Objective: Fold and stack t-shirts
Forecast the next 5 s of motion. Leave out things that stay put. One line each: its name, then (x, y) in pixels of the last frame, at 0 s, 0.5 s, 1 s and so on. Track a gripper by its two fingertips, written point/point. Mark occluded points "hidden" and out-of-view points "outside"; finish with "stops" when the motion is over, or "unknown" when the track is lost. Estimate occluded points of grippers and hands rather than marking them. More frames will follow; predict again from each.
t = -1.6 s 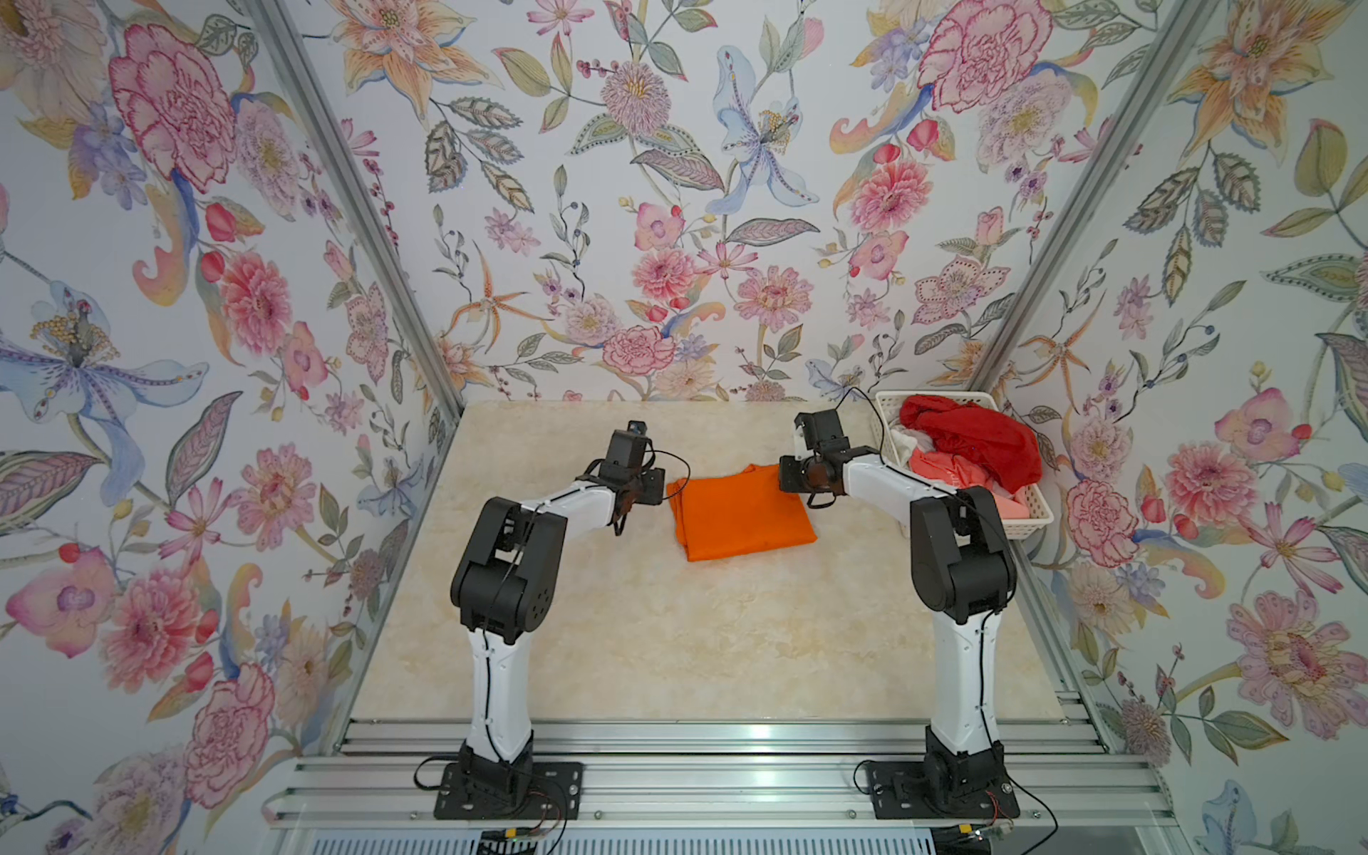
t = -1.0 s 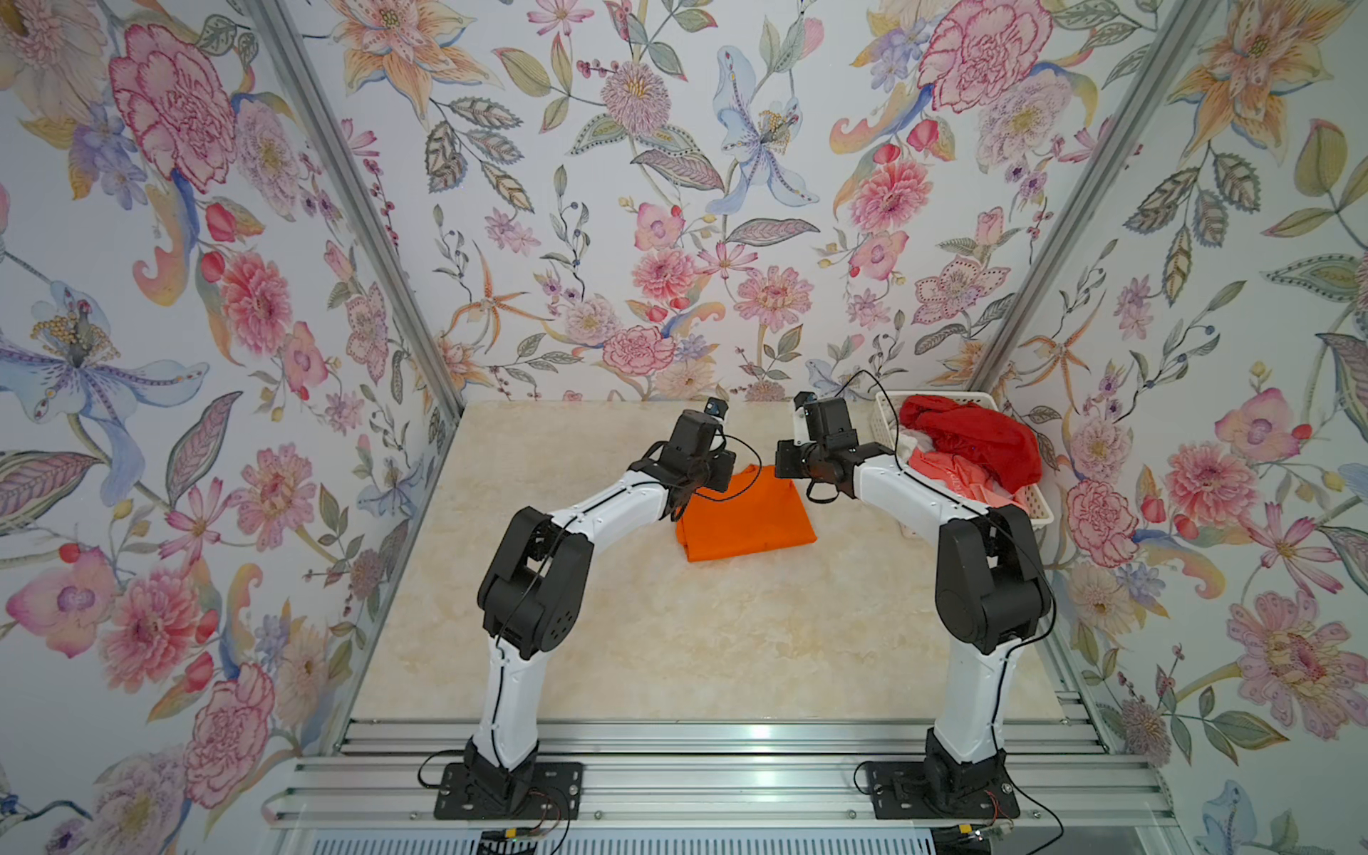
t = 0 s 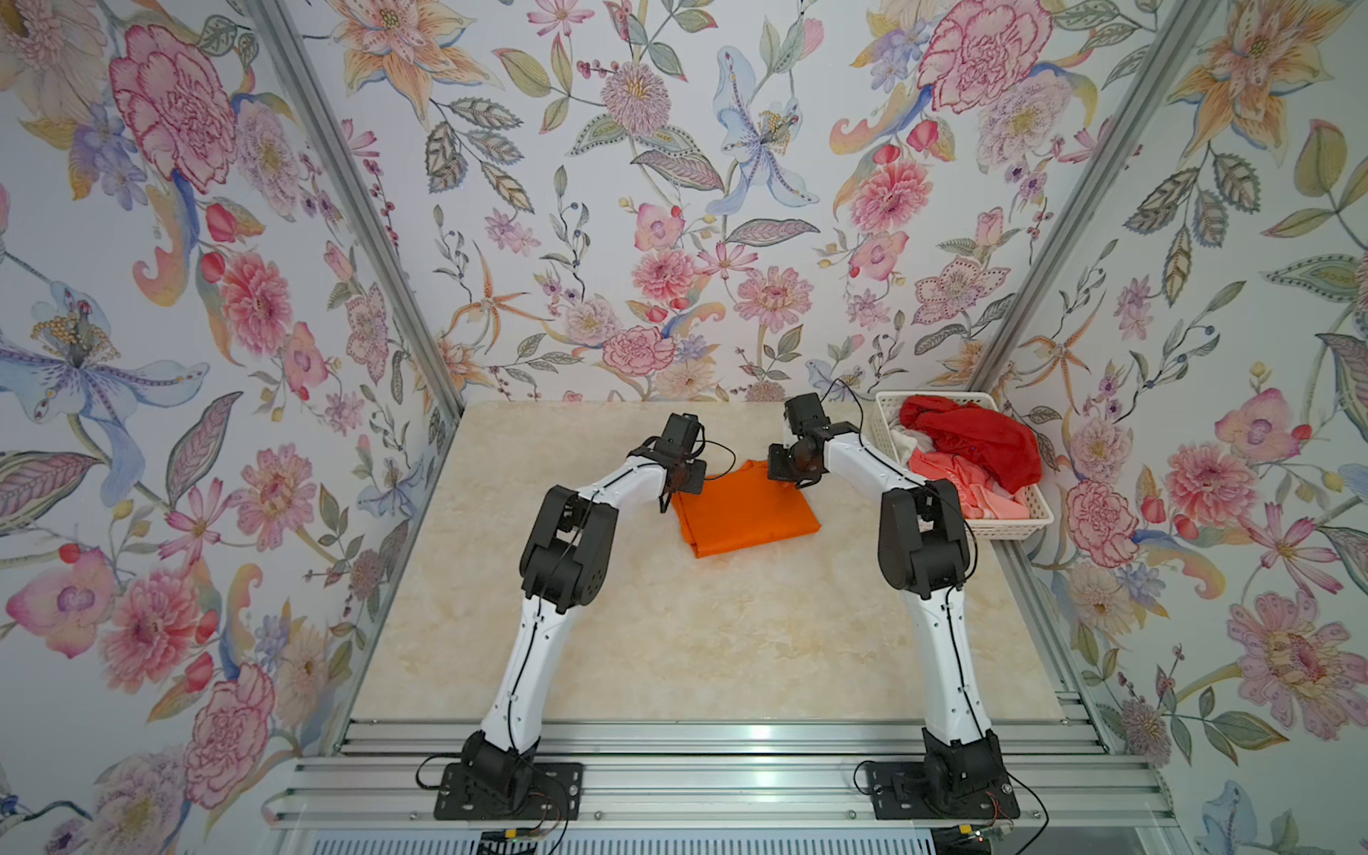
folded orange t-shirt: (744, 509) (745, 508) (746, 507) (747, 507) (740, 526) (734, 544) stops
robot's left gripper: (687, 473)/(688, 473) (653, 433)/(699, 438) (659, 529)/(702, 526) (661, 537)/(701, 534) (685, 553)/(687, 553) (637, 585)/(670, 584) (618, 512)/(662, 514) (636, 527)/(673, 527) (659, 519)/(690, 517) (668, 513)/(694, 512) (659, 523)/(685, 522)
robot's right gripper: (776, 471)/(777, 471) (781, 403)/(798, 403) (801, 481)/(820, 481) (795, 508)/(809, 509) (797, 521)/(798, 521) (792, 561)/(811, 561) (798, 491)/(821, 492) (790, 510)/(809, 515) (781, 507)/(795, 513) (770, 509)/(782, 514) (765, 510)/(778, 514)

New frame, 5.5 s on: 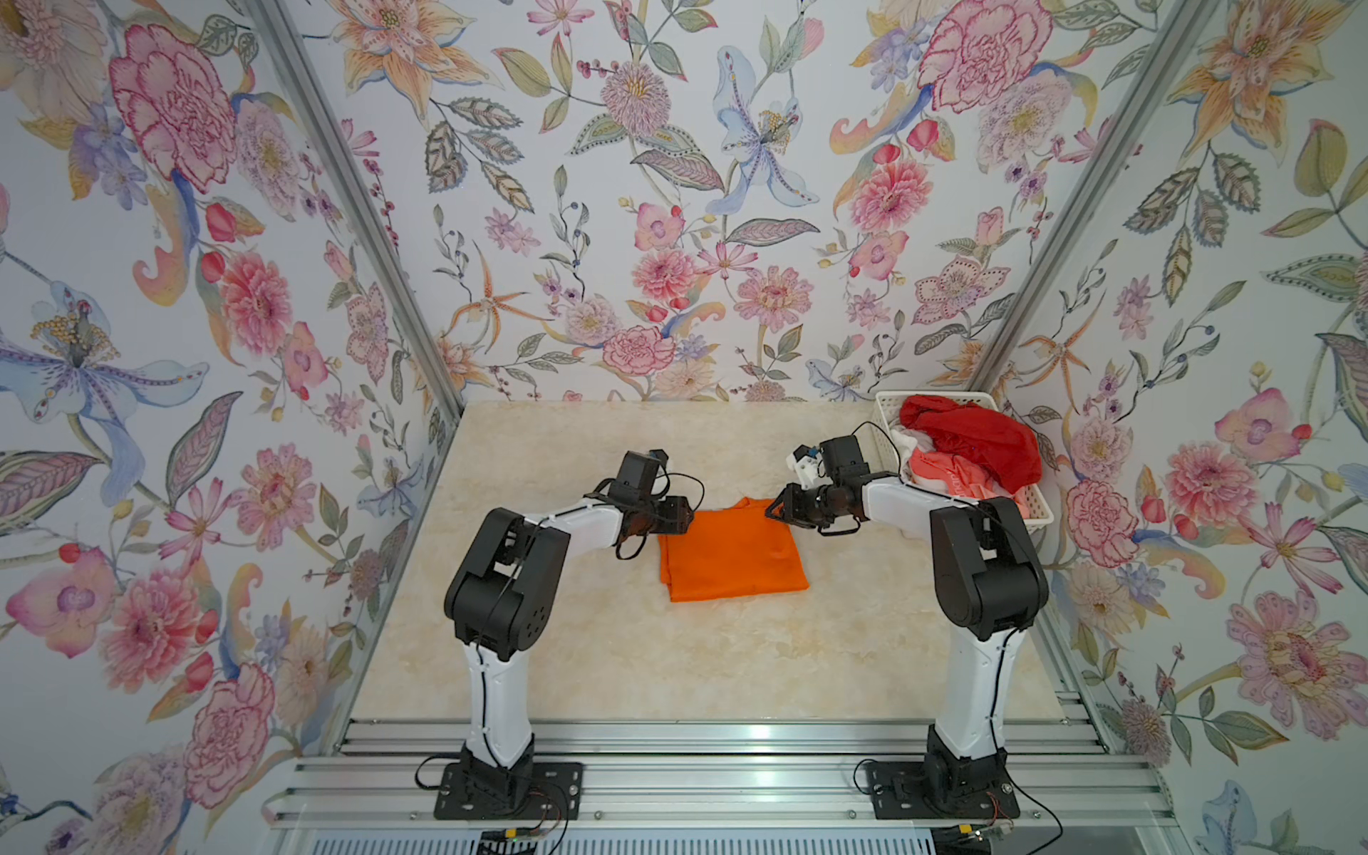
folded orange t-shirt: (733, 551) (733, 551) (735, 555) (737, 557) (736, 548) (731, 546) (727, 547) (727, 547) (752, 537) (667, 516) (596, 475)
robot's left gripper: (669, 516)/(694, 515) (672, 518)/(693, 518) (685, 527)/(687, 527) (693, 527)/(695, 527) (676, 525)/(678, 525) (640, 534)/(671, 533) (616, 518)/(661, 513) (656, 586)/(699, 585) (703, 559)/(704, 559) (613, 519)/(616, 519) (537, 471)/(540, 470)
robot's right gripper: (766, 513)/(774, 515) (768, 514)/(774, 516) (770, 517)/(771, 517) (774, 508)/(775, 508) (771, 492)/(772, 492) (751, 470)/(765, 472) (782, 469)/(798, 469) (793, 499)/(809, 499) (793, 512)/(809, 512) (786, 512)/(802, 511) (765, 510)/(781, 509)

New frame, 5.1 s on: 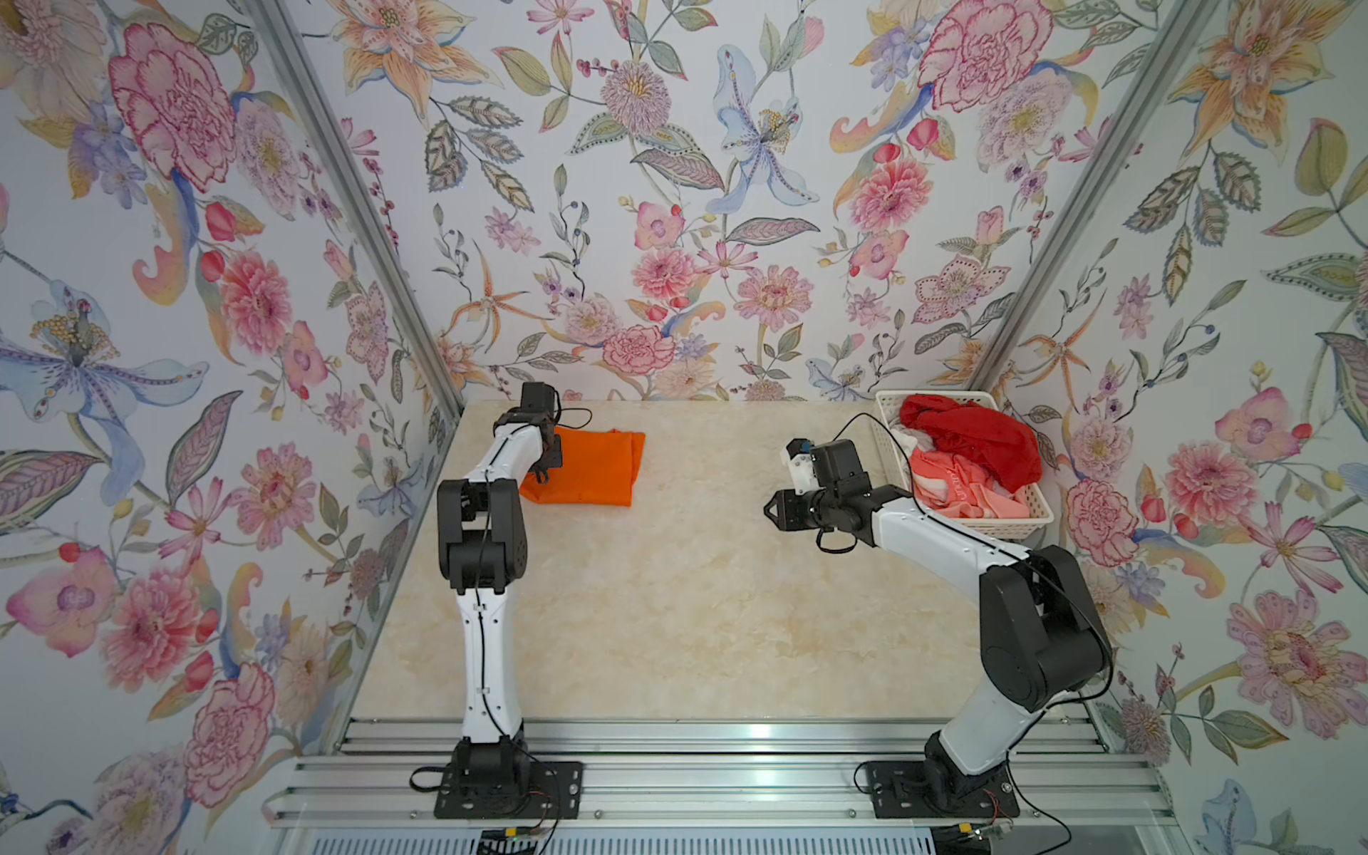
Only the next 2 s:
folded orange t-shirt: (584, 466) (537, 459) stops
robot's left gripper: (529, 462)/(531, 462) (483, 454)/(486, 453) (433, 456)/(472, 449) (525, 432)/(563, 429) (506, 539)/(561, 538)
robot's right gripper: (766, 511)/(781, 510) (767, 515)/(782, 514) (761, 520)/(776, 519) (763, 520)/(780, 518) (868, 518)/(927, 524)

